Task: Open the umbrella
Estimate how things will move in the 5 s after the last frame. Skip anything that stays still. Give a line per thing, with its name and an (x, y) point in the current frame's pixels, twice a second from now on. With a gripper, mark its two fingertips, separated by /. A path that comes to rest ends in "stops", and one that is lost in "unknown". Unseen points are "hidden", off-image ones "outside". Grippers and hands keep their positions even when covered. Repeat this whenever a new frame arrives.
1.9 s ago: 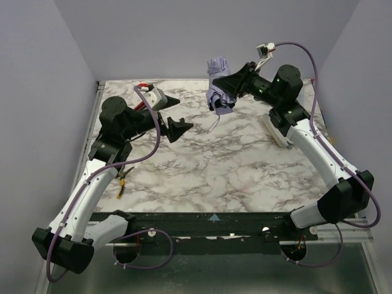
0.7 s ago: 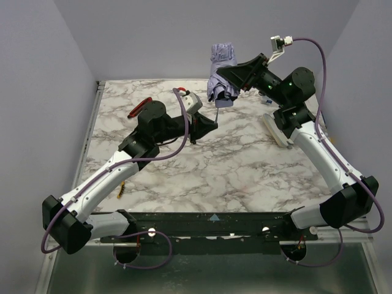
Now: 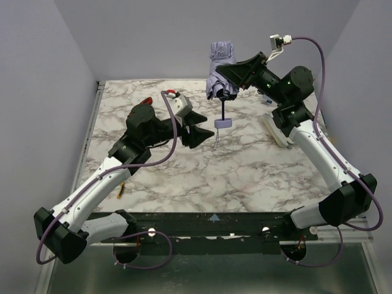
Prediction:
lavender folding umbrella: (222, 77) (221, 80) (219, 80) (217, 78) (218, 71) (219, 64) (220, 64) (224, 84) (230, 118) (231, 146) (228, 159)
robot's left gripper: (208, 121)/(214, 133) (220, 110)/(225, 115) (225, 119)/(227, 120) (226, 134)/(228, 136) (223, 145)/(224, 147) (223, 162)/(224, 164) (224, 163)/(225, 165) (215, 150)/(221, 165) (189, 102)/(198, 126) (194, 110)/(192, 139) (201, 128)/(193, 150)
robot's right gripper: (217, 68)/(219, 67) (214, 70)/(216, 69) (214, 71)/(215, 70) (212, 61)/(214, 60) (213, 42)/(215, 41) (218, 29)/(220, 28) (215, 30)/(217, 29) (222, 54)/(224, 52) (217, 100)/(217, 96) (214, 131)/(212, 128) (206, 148)/(204, 145)

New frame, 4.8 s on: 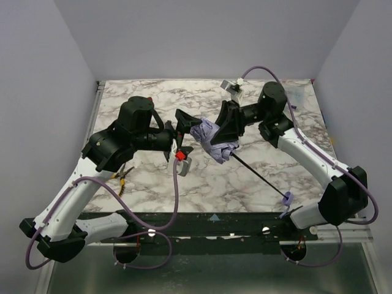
lavender folding umbrella: (230, 154) (226, 164) (227, 163) (226, 155) (222, 150) (222, 156) (222, 161) (222, 160) (222, 160) (223, 158) (227, 145)
robot's left gripper: (201, 124)/(194, 149) (198, 135)/(192, 150) (192, 149)/(191, 150) (185, 142)/(185, 145) (187, 141)/(187, 143) (182, 127)/(186, 146) (195, 157)/(193, 167) (197, 155)/(196, 160) (199, 154)/(199, 154) (193, 126)/(193, 126) (183, 139)/(183, 139)
robot's right gripper: (210, 142)/(207, 139) (202, 153)/(200, 151) (199, 151)/(194, 143) (202, 147)/(200, 125) (202, 152)/(201, 142) (200, 157)/(200, 149) (199, 162)/(198, 157) (200, 162)/(199, 156) (201, 161)/(200, 155) (202, 164)/(201, 157) (207, 143)/(208, 136)

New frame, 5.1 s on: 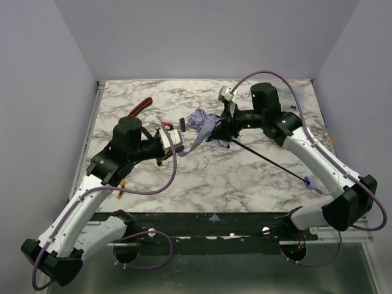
lavender folding umbrella: (228, 138) (230, 135) (224, 137) (218, 133) (214, 127) (207, 124) (199, 113) (200, 112) (195, 116) (194, 122) (192, 129)
robot's left gripper: (184, 149)/(184, 149) (189, 123)/(190, 130) (184, 111)/(194, 129) (193, 113)/(196, 118) (191, 110)/(193, 114) (181, 100)/(183, 103) (161, 75)/(178, 91) (163, 98)/(174, 123) (197, 124)/(194, 139) (211, 122)/(207, 130) (208, 128)/(208, 128)
robot's right gripper: (209, 136)/(210, 129) (210, 133)/(212, 125) (207, 134)/(208, 125) (198, 130)/(200, 121) (201, 139)/(209, 116) (214, 150)/(216, 144) (205, 145)/(206, 145) (207, 134)/(207, 134) (206, 138)/(206, 138) (207, 142)/(207, 142) (207, 145)/(208, 144)

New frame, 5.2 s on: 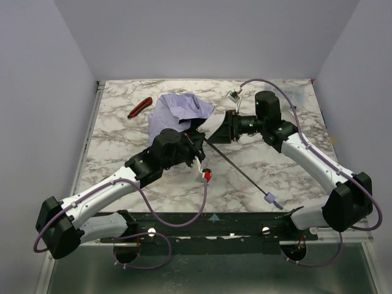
lavender folding umbrella: (190, 132) (190, 129) (190, 126) (199, 125) (198, 128) (197, 128) (196, 126) (210, 119) (202, 123) (202, 137) (209, 151)
robot's left gripper: (204, 136)/(204, 137) (202, 138)/(202, 138) (192, 109)/(192, 110) (202, 108)/(203, 108) (209, 113)/(209, 114) (195, 104)/(205, 123) (164, 95)/(182, 115) (177, 102)/(188, 127) (205, 126)/(205, 126) (217, 136)/(217, 139) (220, 150)/(217, 176)
robot's right gripper: (208, 141)/(210, 139) (243, 76)/(250, 74) (247, 83)/(252, 81) (221, 93)/(224, 79) (200, 98)/(202, 89) (212, 81)/(212, 80) (196, 95)/(196, 95) (211, 89)/(211, 88) (207, 92)/(207, 92) (207, 91)/(207, 91) (207, 86)/(207, 86)

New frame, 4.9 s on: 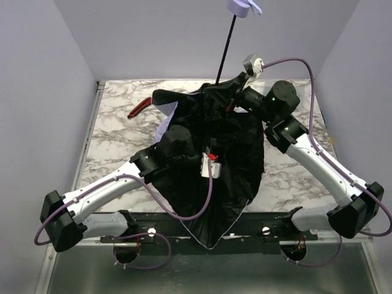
lavender folding umbrella: (209, 154) (211, 142) (208, 142) (203, 146) (202, 150) (199, 151) (196, 151) (197, 148) (194, 146) (190, 150) (193, 148)
robot's left gripper: (222, 150)/(219, 174) (204, 129)/(209, 148) (194, 122)/(195, 124) (179, 121)/(183, 125) (197, 102)/(199, 104) (204, 112)/(206, 113) (185, 107)/(199, 108) (176, 83)/(188, 91) (203, 126)/(204, 132) (221, 148)/(220, 154) (222, 134)/(223, 142)
robot's right gripper: (207, 86)/(207, 86) (212, 85)/(212, 85) (212, 87)/(212, 86) (210, 89)/(210, 89) (205, 93)/(205, 93) (201, 94)/(201, 94) (198, 96)/(198, 96) (201, 90)/(202, 90) (202, 85)/(202, 85) stops

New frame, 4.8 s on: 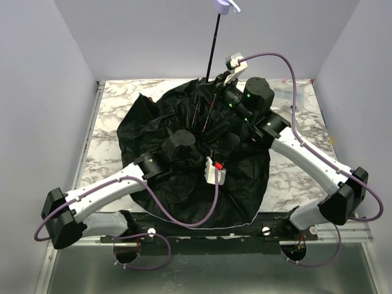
lavender folding umbrella: (194, 153) (193, 145) (197, 143) (201, 147) (205, 155) (208, 159) (206, 162) (201, 162) (197, 162) (191, 165) (185, 163)
robot's left gripper: (222, 153)/(221, 162) (226, 123)/(226, 130) (220, 113)/(225, 138) (172, 105)/(187, 129) (179, 122)/(185, 137) (201, 156)/(201, 165) (193, 168)/(193, 179) (199, 117)/(204, 128) (208, 118)/(211, 123) (203, 124)/(206, 129) (200, 124)/(204, 130)
robot's right gripper: (199, 84)/(199, 84) (198, 83)/(198, 83) (200, 84)/(200, 84) (203, 89)/(203, 88) (201, 104)/(201, 104) (203, 109)/(203, 109) (203, 109)/(203, 109) (200, 107)/(200, 106) (198, 99)/(199, 99) (194, 102)/(194, 102) (195, 94)/(195, 94)

